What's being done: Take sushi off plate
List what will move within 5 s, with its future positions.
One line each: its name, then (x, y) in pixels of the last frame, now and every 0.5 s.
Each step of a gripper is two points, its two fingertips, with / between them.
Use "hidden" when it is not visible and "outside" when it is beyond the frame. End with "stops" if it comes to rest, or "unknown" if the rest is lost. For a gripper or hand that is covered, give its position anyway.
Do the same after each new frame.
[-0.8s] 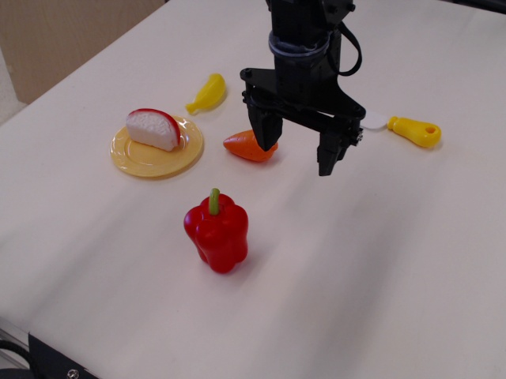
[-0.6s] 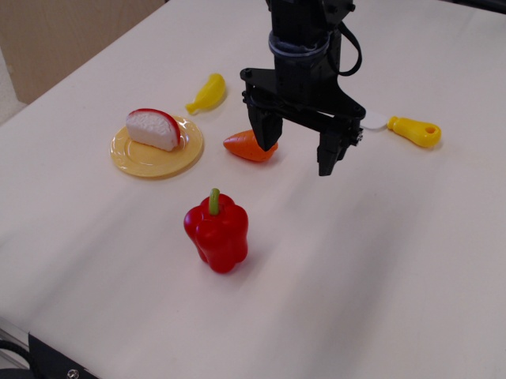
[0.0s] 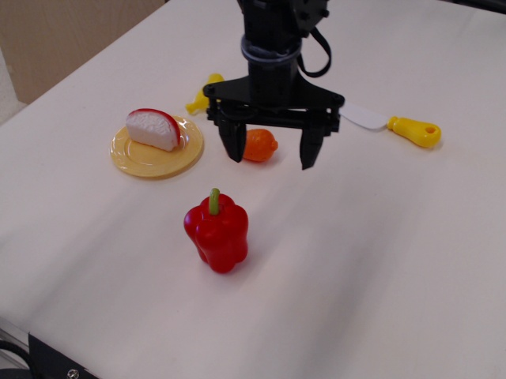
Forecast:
red and white sushi: (153, 130) (153, 130) (153, 130) (153, 130) (157, 125) (164, 113) (172, 101) (192, 98) (258, 129) (310, 160) (334, 188)
black robot gripper: (236, 161)/(306, 168) (200, 138)/(255, 123) (165, 126)/(207, 95) (152, 140)/(190, 109) (147, 143)/(183, 115) (155, 133)/(191, 107) (163, 122)/(198, 99) (182, 120)/(218, 100) (244, 151)/(285, 136) (291, 181)/(338, 172) (314, 207)/(361, 203)

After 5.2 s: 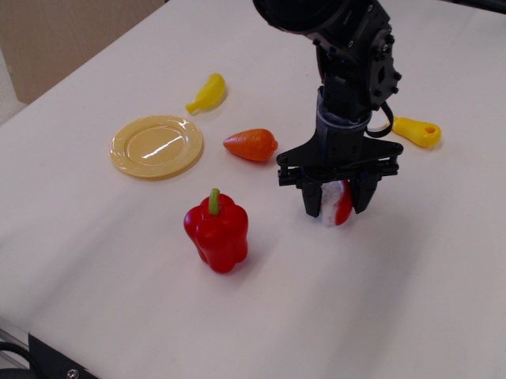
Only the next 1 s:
black robot gripper: (313, 216)/(359, 212) (302, 216)/(362, 212) (293, 186)/(360, 182)

